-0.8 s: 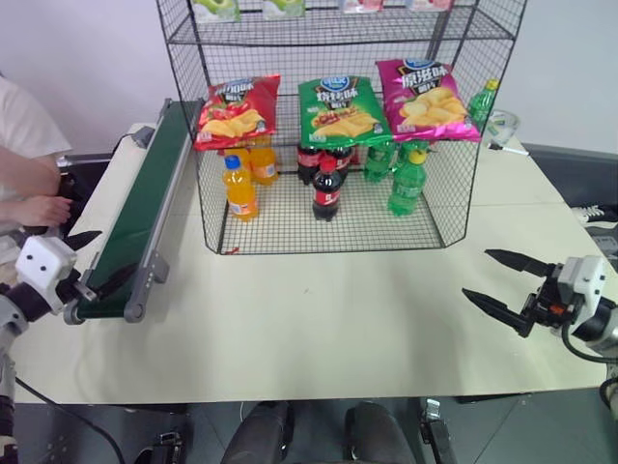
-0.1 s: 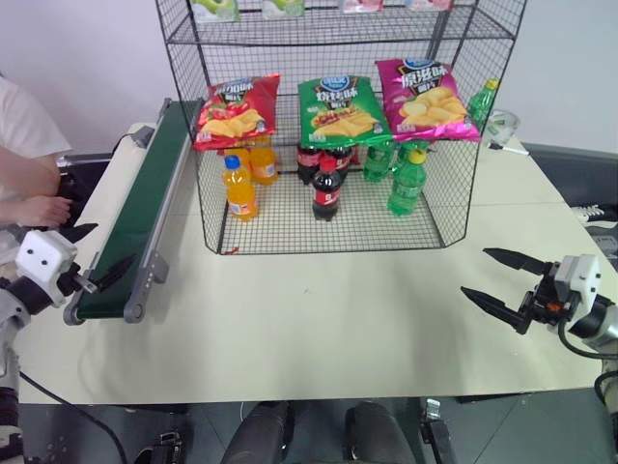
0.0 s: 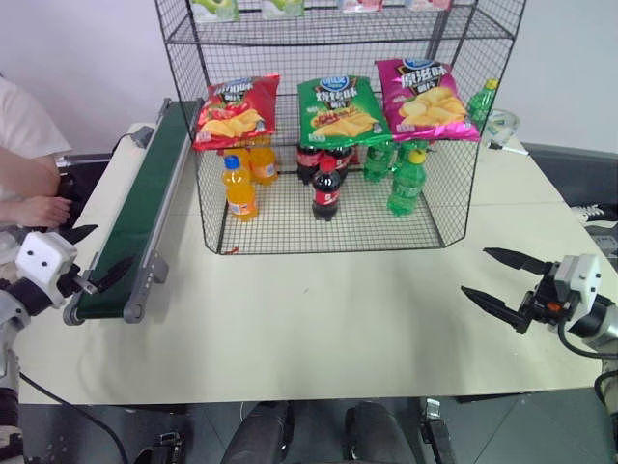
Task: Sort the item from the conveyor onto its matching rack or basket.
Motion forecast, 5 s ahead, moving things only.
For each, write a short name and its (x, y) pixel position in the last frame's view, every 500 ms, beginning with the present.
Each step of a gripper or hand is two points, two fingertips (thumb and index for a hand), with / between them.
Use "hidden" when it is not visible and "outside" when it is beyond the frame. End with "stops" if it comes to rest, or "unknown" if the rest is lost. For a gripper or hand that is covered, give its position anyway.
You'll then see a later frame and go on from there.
red chip bag: (238, 112) (238, 112) (238, 112) (213, 96) (103, 95) (153, 99) (167, 116) (158, 138) (146, 164) (132, 196) (119, 230)
left gripper: (99, 225)/(134, 256) (97, 227)/(133, 258) (100, 235)/(136, 265) (103, 241)/(139, 271) (103, 245)/(140, 275) (65, 249)/(107, 280) (44, 281)/(84, 311) (40, 308)/(76, 336) (57, 313)/(89, 340) (62, 306)/(93, 333) (66, 299)/(97, 326)
right gripper: (483, 249)/(461, 286) (482, 249)/(460, 287) (477, 249)/(455, 287) (468, 247)/(447, 284) (460, 242)/(440, 281) (409, 245)/(394, 287) (373, 251)/(362, 296) (349, 259)/(343, 307) (340, 266)/(337, 314) stops
human hand: (63, 198)/(71, 202) (59, 191)/(69, 197) (144, 137)/(159, 162) (161, 85)/(182, 110) (52, 58)/(73, 79) (135, 90)/(146, 105) (106, 124)/(116, 138) (62, 165)/(72, 175) (58, 197)/(68, 201) stops

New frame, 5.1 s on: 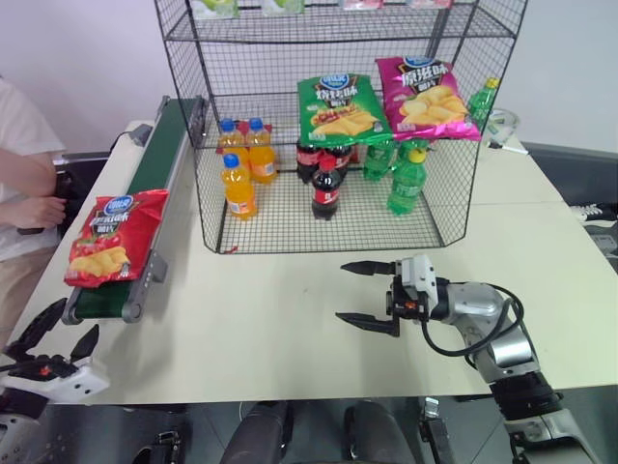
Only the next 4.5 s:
red chip bag: (116, 238) (98, 282) (96, 290) (104, 279) (178, 181) (228, 122) (235, 102) (230, 100) (234, 105) (234, 110)
left gripper: (67, 298)/(99, 324) (72, 297)/(99, 319) (92, 300)/(95, 307) (100, 279)/(103, 288) (169, 182)/(172, 191) (220, 123)/(222, 131) (232, 96)/(236, 104) (230, 87)/(236, 98) (231, 87)/(242, 106) (226, 99)/(253, 126)
right gripper: (340, 267)/(335, 313) (340, 267)/(335, 313) (345, 262)/(338, 308) (368, 246)/(355, 287) (403, 223)/(379, 258) (410, 212)/(380, 245) (403, 210)/(374, 242) (404, 207)/(375, 239) (407, 204)/(376, 235) (408, 201)/(378, 232)

